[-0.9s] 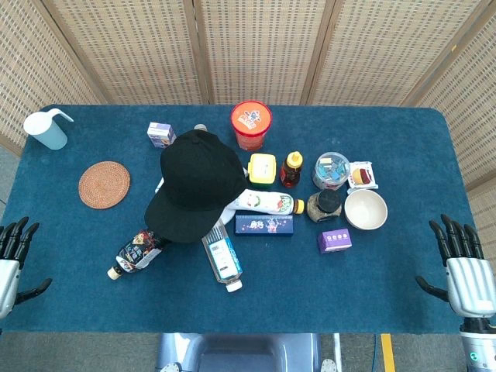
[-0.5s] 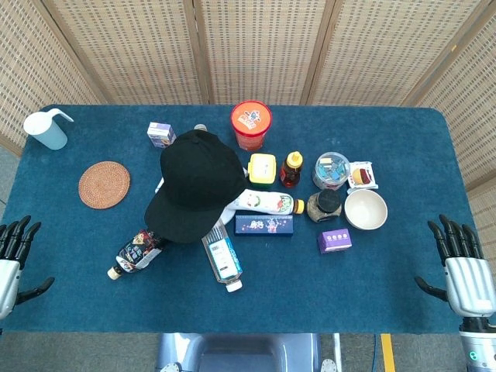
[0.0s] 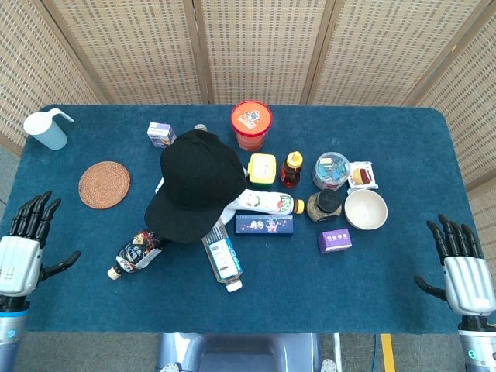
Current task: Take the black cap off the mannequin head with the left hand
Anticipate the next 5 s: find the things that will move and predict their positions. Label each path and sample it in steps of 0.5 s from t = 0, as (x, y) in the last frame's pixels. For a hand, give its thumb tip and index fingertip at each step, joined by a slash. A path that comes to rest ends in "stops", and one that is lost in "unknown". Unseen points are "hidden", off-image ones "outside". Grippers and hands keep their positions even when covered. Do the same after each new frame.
black cap: (196, 186) (196, 186) (196, 186) (196, 184) (190, 175) (169, 157) (118, 129) (93, 149) (113, 171) (125, 177) (125, 177)
left robot hand: (80, 253)/(60, 200) (129, 242)/(114, 190) (165, 241)/(153, 197) (168, 236)/(161, 195) (161, 232)/(157, 206) (150, 213)/(146, 201) (107, 185)/(100, 176) (99, 184)/(92, 177) (123, 203)/(113, 179) (135, 217)/(127, 170) (77, 246)/(57, 190)
right robot hand: (415, 277)/(428, 222) (412, 278)/(423, 222) (408, 281)/(417, 225) (407, 281)/(416, 226) (407, 282)/(416, 226) (407, 282)/(416, 226) (406, 283)/(414, 227) (403, 284)/(410, 228) (402, 284)/(409, 229) (402, 284)/(409, 229) (416, 274)/(429, 219)

